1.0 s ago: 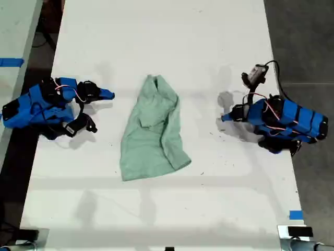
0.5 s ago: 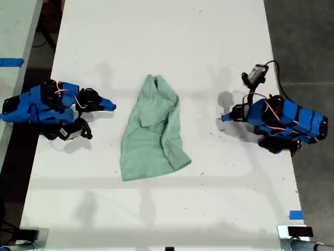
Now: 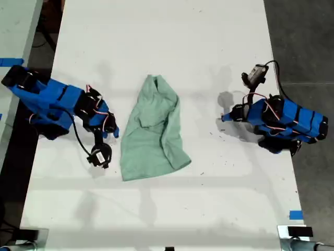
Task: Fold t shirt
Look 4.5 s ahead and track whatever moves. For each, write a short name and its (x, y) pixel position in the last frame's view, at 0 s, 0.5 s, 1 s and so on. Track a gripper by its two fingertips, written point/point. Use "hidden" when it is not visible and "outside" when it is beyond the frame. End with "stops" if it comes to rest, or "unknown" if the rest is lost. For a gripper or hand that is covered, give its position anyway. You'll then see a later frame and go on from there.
robot's left gripper: (112, 135)/(116, 135) (113, 159)/(124, 157) (124, 161)/(125, 160) (121, 157)/(121, 157) (149, 146)/(149, 146) (161, 139)/(171, 140) (130, 113)/(132, 112) (110, 99)/(110, 99) (116, 103)/(117, 102) (114, 98)/(116, 97)
robot's right gripper: (224, 119)/(224, 119) (224, 119)/(224, 119) (224, 119)/(224, 119) (224, 119)/(224, 119) (224, 119)/(224, 119) (224, 119)/(224, 119) (224, 119)/(224, 119) (224, 119)/(224, 119) (225, 118)/(222, 118) (222, 128)/(219, 129)

